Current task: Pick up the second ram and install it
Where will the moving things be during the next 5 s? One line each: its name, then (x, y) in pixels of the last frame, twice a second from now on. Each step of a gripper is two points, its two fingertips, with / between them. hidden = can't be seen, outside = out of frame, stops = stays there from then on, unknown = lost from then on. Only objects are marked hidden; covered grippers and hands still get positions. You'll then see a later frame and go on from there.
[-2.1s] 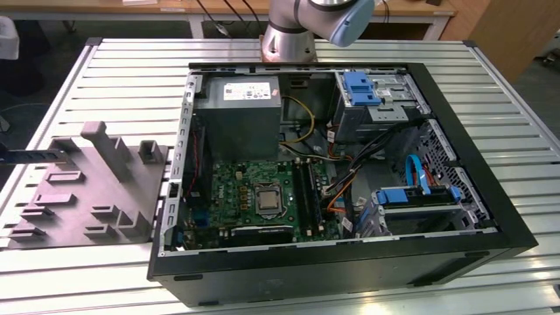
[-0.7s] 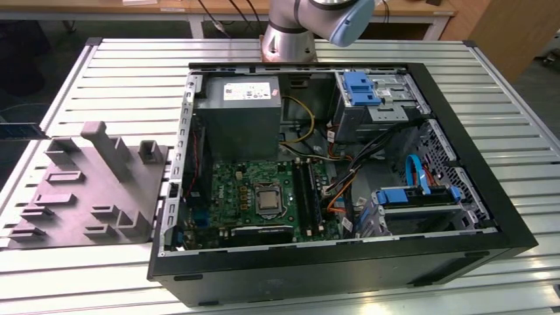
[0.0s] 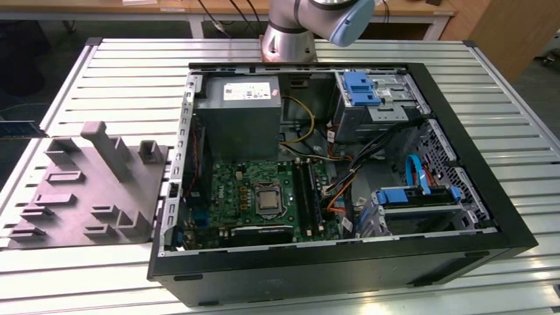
blue RAM stick: (0, 130) (0, 130) (5, 129) (16, 129) (28, 129) (42, 128) (57, 128) (73, 127) (88, 127) (104, 126) (121, 125)
gripper: outside outside outside (3, 137)/(3, 139) (20, 137)/(19, 138) (37, 136)/(36, 137) (53, 135)/(52, 136) (67, 135)/(67, 136) (84, 134)/(84, 135) (102, 133)/(101, 134) (119, 132)/(119, 133)

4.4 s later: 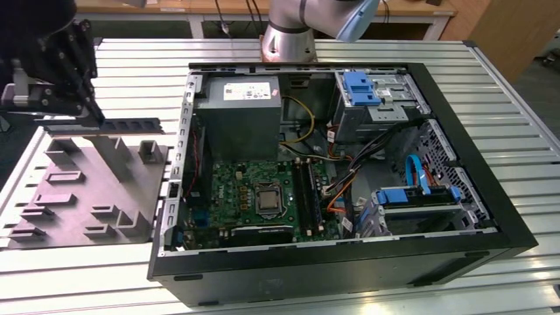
blue RAM stick: (101, 126) (118, 125) (134, 125) (151, 124) (168, 124) (183, 124) (200, 123) (216, 123) (234, 122) (250, 121) (260, 120)
gripper: (98, 133)/(98, 134) (115, 132)/(115, 133) (133, 131)/(132, 133) (150, 131)/(150, 132) (165, 130)/(165, 131) (180, 129)/(180, 130) (197, 128)/(196, 129) (215, 127)/(215, 129) (233, 126)/(233, 128) (247, 125)/(247, 126) (259, 124)/(260, 125)

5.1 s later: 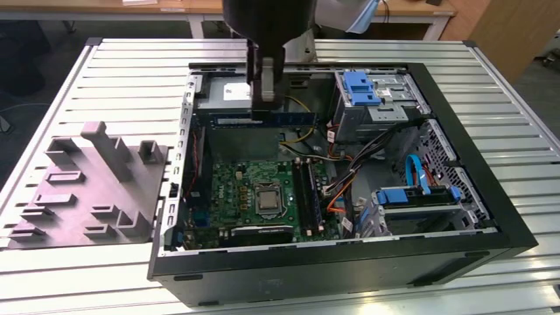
blue RAM stick: (263, 120) (272, 123) (278, 125) (278, 125) (278, 125) (278, 126) (278, 130) (278, 134) (278, 136) (278, 140) (278, 142)
gripper: (262, 124)/(262, 125) (271, 127)/(271, 128) (274, 129)/(274, 130) (274, 129)/(274, 130) (274, 128)/(274, 129) (274, 129)/(274, 131) (274, 134)/(274, 135) (274, 137)/(274, 138) (276, 140)/(276, 141) (277, 143)/(277, 144) (277, 146)/(277, 147)

